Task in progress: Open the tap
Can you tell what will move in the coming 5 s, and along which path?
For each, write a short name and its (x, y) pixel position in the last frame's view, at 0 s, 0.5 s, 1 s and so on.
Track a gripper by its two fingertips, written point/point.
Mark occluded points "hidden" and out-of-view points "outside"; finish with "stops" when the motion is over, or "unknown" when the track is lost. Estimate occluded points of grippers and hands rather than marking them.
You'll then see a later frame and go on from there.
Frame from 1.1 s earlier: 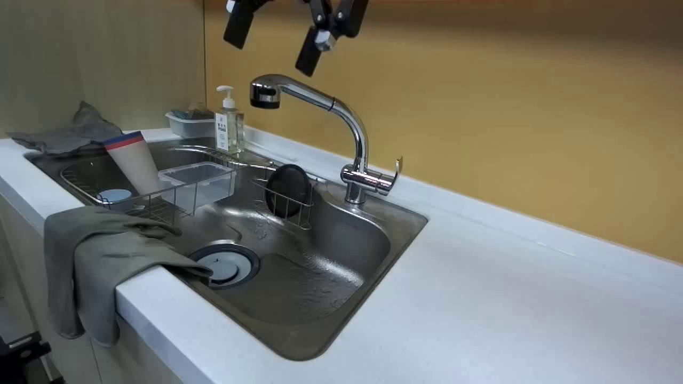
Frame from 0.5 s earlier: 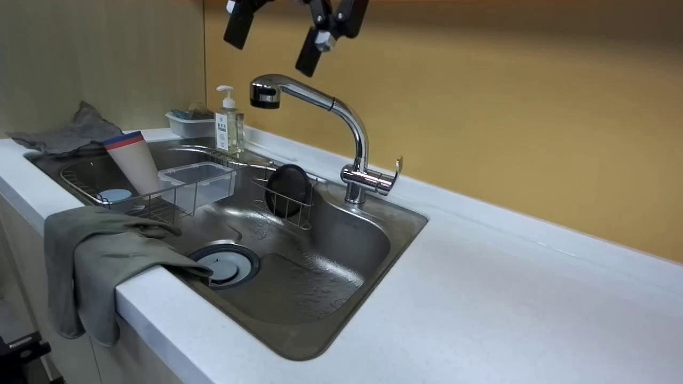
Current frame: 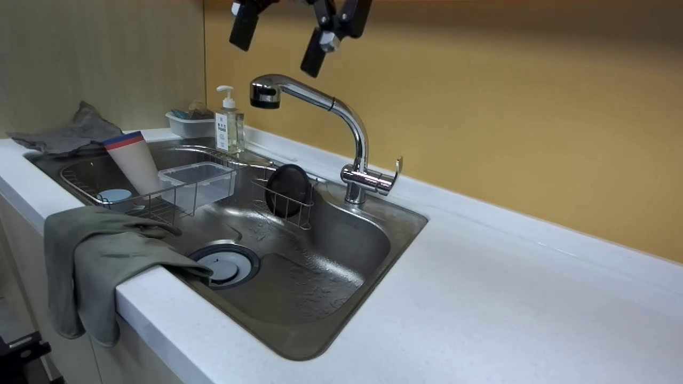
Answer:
gripper: (305, 73)/(242, 48) (387, 87)/(332, 74) (419, 97)/(366, 87) (434, 99)/(389, 87) (440, 134)/(402, 122) (421, 151)/(389, 139) (419, 166)/(389, 153) (429, 176)/(399, 161) (437, 182)/(407, 166) (450, 190)/(420, 173) (455, 176)/(425, 159)

